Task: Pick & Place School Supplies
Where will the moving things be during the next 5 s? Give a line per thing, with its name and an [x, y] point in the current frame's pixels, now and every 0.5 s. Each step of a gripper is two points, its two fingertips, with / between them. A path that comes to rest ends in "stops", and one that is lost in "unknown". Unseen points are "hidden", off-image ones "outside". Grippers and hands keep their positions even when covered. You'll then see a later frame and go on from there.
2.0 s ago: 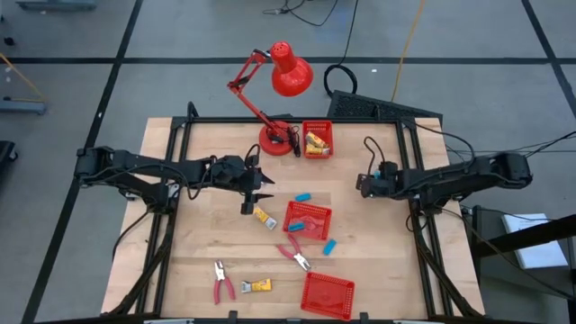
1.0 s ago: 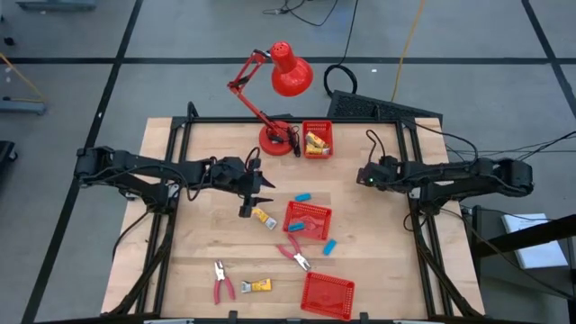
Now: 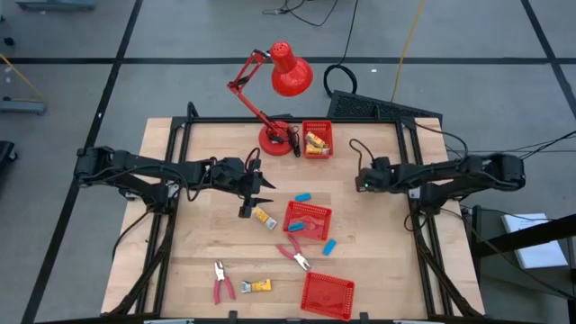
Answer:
blue eraser: hidden [353, 183] [337, 194] [312, 211] [295, 222] stops
robot's right gripper: [376, 180]/[379, 179] [360, 183]/[362, 182] [338, 191]/[339, 190] [314, 216]/[315, 215] [312, 219]/[312, 219] [315, 232]/[315, 228] [336, 246]/[332, 231] [348, 255]/[339, 245] [339, 249]/[330, 240] [335, 254]/[326, 245] [332, 255]/[324, 248]

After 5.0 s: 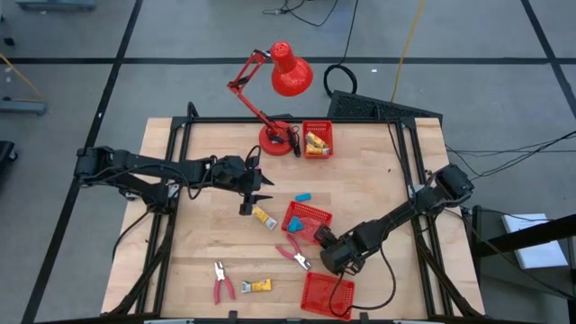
blue eraser: hidden hidden hidden hidden hidden hidden hidden hidden hidden [327, 232] [313, 221]
robot's right gripper: [332, 255]/[324, 248] [333, 251]/[327, 246] [332, 253]/[331, 251] [321, 254]/[321, 254] [325, 258]/[325, 258] [331, 262]/[330, 252] [331, 266]/[330, 254] [330, 259]/[330, 255] [334, 249]/[334, 247] [338, 237]/[338, 235] [314, 224]/[314, 221]

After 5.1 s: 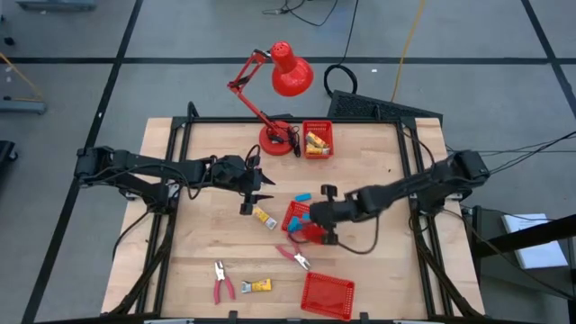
blue eraser: [309, 217] [309, 225] [311, 229] [311, 229] [310, 229] [310, 230] [310, 230] [311, 230] [311, 229] [311, 229] hidden
blue eraser: [303, 197] [303, 197] [303, 197] [303, 197] hidden hidden hidden hidden hidden [301, 227] [301, 230]
robot's right gripper: [312, 219]/[313, 217] [312, 223]/[311, 213] [309, 204]/[307, 192] [311, 195]/[310, 184] [308, 203]/[305, 193] [306, 206]/[303, 196] [304, 204]/[302, 195] [303, 195]/[302, 193] [306, 188]/[305, 187] [305, 223]/[305, 221] [304, 229]/[302, 221]

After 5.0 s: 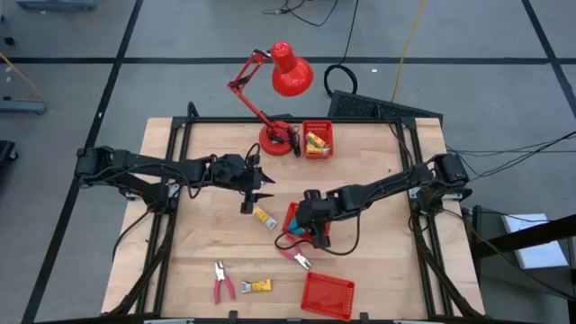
yellow glue tube: [265, 218] [265, 218] [265, 218] [265, 218] hidden [268, 214] [266, 198] [277, 185] [292, 181] [300, 180] [306, 179]
robot's left gripper: [275, 183]/[274, 195] [270, 187]/[268, 199] [264, 211]/[260, 223] [262, 211]/[258, 224] [263, 212]/[260, 225] [262, 213]/[261, 216] [262, 198]/[262, 201] [276, 182]/[276, 185] [287, 181]/[287, 184] [302, 178]/[301, 181] [307, 177]/[307, 180]
robot's right gripper: [304, 229]/[302, 221] [303, 216]/[302, 205] [320, 203]/[322, 189] [331, 205]/[332, 191] [330, 206]/[332, 192] [330, 206]/[332, 192] [325, 213]/[327, 199] [315, 197]/[317, 185] [307, 184]/[309, 172] [311, 188]/[312, 175] [312, 187]/[313, 175]

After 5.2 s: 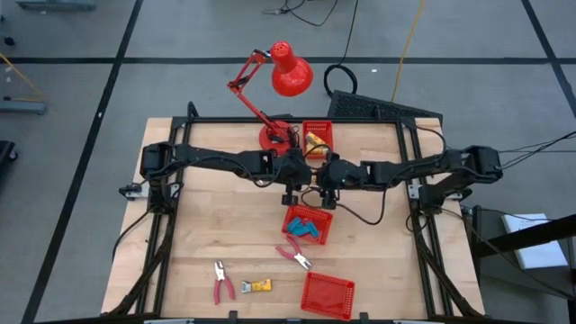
yellow glue tube: [308, 179] [308, 179] [309, 175] [312, 151] [316, 137] [317, 135] stops
robot's left gripper: [307, 178]/[307, 181] [307, 177]/[307, 180] [306, 166]/[305, 179] [290, 151]/[290, 168] [275, 162]/[276, 178] [274, 166]/[274, 183] [274, 166]/[274, 183] [264, 205]/[261, 220] [259, 252]/[254, 268] [255, 273]/[251, 290] [257, 280]/[253, 298]
robot's right gripper: [310, 186]/[311, 175] [311, 183]/[311, 179] [312, 178]/[312, 174] [316, 156]/[317, 153] [322, 136]/[324, 133] [319, 135]/[321, 132] [315, 138]/[323, 127] [293, 178]/[295, 164] [298, 240]/[298, 223] [302, 257]/[303, 240] [302, 257]/[303, 240]

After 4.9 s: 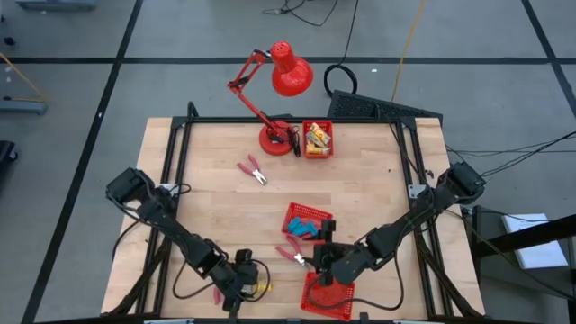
yellow glue tube: [256, 285] [258, 274] [260, 263] [263, 252] [271, 241] [279, 230] [285, 222] [287, 217] [292, 206] hidden [316, 139]
robot's left gripper: [256, 280]/[253, 298] [258, 277]/[256, 293] [261, 274]/[261, 278] [261, 248]/[260, 251] [273, 231]/[273, 235] [282, 223]/[282, 227] [287, 218]/[287, 222] [288, 215]/[287, 219] [280, 191]/[280, 207] [276, 192]/[276, 205] [273, 186]/[274, 199]
robot's right gripper: [302, 257]/[303, 241] [302, 256]/[303, 241] [303, 257]/[303, 244] [297, 252]/[298, 236] [289, 241]/[289, 227] [288, 234]/[288, 220] [287, 228]/[287, 218] [288, 223]/[288, 219] [289, 215]/[289, 211] [299, 167]/[300, 163] [317, 135]/[319, 133]

